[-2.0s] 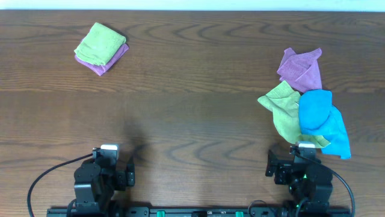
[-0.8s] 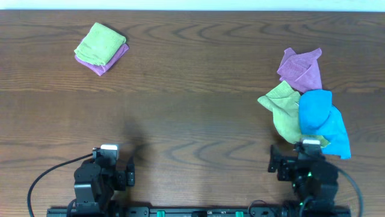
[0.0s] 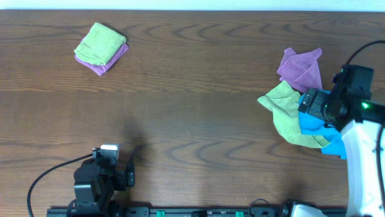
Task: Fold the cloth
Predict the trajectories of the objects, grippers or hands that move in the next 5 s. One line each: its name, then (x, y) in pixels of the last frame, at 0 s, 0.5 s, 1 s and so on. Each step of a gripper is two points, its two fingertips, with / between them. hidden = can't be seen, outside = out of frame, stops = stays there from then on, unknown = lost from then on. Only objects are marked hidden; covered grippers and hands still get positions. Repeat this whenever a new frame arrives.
blue cloth: (324, 122) (324, 122) (328, 122) (333, 121) (337, 120) (324, 101) (257, 92) (203, 105) (202, 102) (202, 98) (202, 98)
robot's right gripper: (306, 102)/(337, 116) (304, 103)/(334, 115) (300, 113)/(323, 121) (314, 115)/(314, 115) (352, 104)/(352, 104) (369, 82)/(369, 82) (278, 75)/(278, 75) (185, 111)/(185, 111) (183, 98)/(183, 98) (236, 58)/(264, 53) (211, 98)/(237, 90)

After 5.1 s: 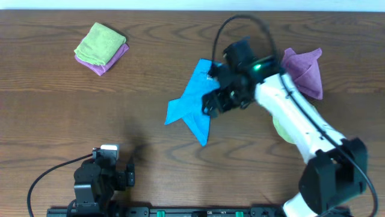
blue cloth: (202, 98) (202, 98) (202, 98) (202, 98) (204, 100) (214, 105) (223, 110) stops
robot's right gripper: (203, 112)/(227, 102) (194, 130)/(213, 119) (197, 136)/(214, 126) (196, 140)/(209, 132) (208, 134)/(208, 134) (233, 132)/(233, 132) (247, 126)/(263, 124) (211, 132)/(225, 127) (207, 139)/(220, 134) (208, 139)/(219, 135) (211, 134)/(211, 134)

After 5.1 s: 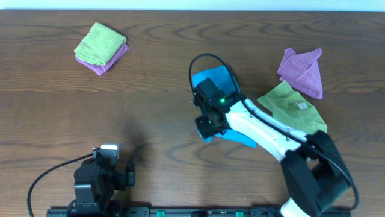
blue cloth: (223, 108) (193, 111) stops
robot's left gripper: (103, 155)/(132, 158) (103, 155)/(132, 158) (103, 155)/(132, 158) (111, 145)/(140, 150) (128, 136)/(153, 140) (141, 147)/(161, 136) (144, 146)/(162, 132) (149, 141)/(166, 126) (156, 140)/(171, 131) (162, 132)/(162, 131) (167, 121)/(167, 121)
robot's right gripper: (207, 129)/(207, 129) (170, 108)/(172, 107) (155, 122)/(163, 115) (187, 138)/(199, 128) (196, 141)/(209, 132) (207, 143)/(221, 135) (206, 144)/(221, 135) (206, 144)/(222, 135) (206, 144)/(222, 135) (205, 144)/(223, 135) (202, 159)/(218, 150)

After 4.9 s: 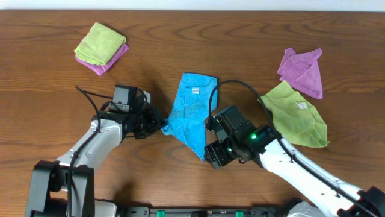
blue cloth: (192, 113) (192, 112) (192, 112) (193, 114) (198, 119) (202, 124) (203, 125) (203, 125) (203, 125) (204, 125) (209, 124)
robot's left gripper: (166, 124)/(166, 124) (169, 114)/(169, 114) (169, 114)/(169, 114) (168, 114)/(169, 113) (153, 126)/(154, 125) (155, 128)/(155, 128) (150, 117)/(168, 106) (132, 101)/(148, 90) stops
robot's right gripper: (205, 158)/(222, 149) (193, 161)/(207, 151) (193, 156)/(205, 148) (200, 152)/(200, 152) (224, 145)/(224, 145) (234, 148)/(250, 147) (199, 119)/(212, 115) (185, 109)/(198, 104) (188, 102)/(193, 100) (200, 94)/(200, 94) (236, 90)/(236, 90)

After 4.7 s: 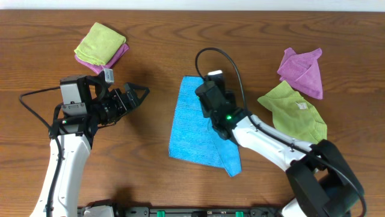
blue cloth: (205, 124) (213, 124) (217, 124) (217, 124) (217, 124) (218, 124) (218, 124) (217, 126) (216, 128) (212, 124) (207, 116)
robot's left gripper: (133, 101)/(148, 90) (133, 101)/(148, 90) (133, 102)/(149, 90) (145, 123)/(162, 110) (159, 142)/(175, 127) (173, 147)/(190, 133) (186, 145)/(186, 145) (185, 151)/(185, 151) (184, 155)/(185, 155) (178, 158)/(179, 158) (175, 127)/(176, 127)
robot's right gripper: (215, 93)/(215, 93) (255, 85)/(255, 85) (251, 86)/(277, 87) (244, 135)/(271, 137) (243, 151)/(264, 162) (243, 154)/(265, 166) (245, 158)/(266, 169) (243, 160)/(260, 172) (247, 159)/(247, 159) (245, 157)/(245, 157) (243, 118)/(243, 118)

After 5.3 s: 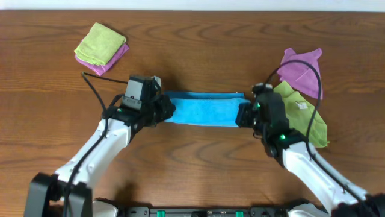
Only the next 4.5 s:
robot's left gripper: (174, 108)/(175, 107) (175, 99)/(176, 99) (164, 102)/(180, 93) (169, 87)/(169, 86) (178, 99)/(178, 99) (160, 104)/(163, 101) (163, 105)/(171, 99) (168, 98)/(174, 92) (176, 83)/(181, 78) (166, 82)/(170, 78)
robot's right gripper: (241, 105)/(241, 105) (240, 96)/(240, 96) (236, 93)/(248, 94) (238, 99)/(254, 101) (238, 102)/(254, 108) (237, 105)/(253, 111) stops

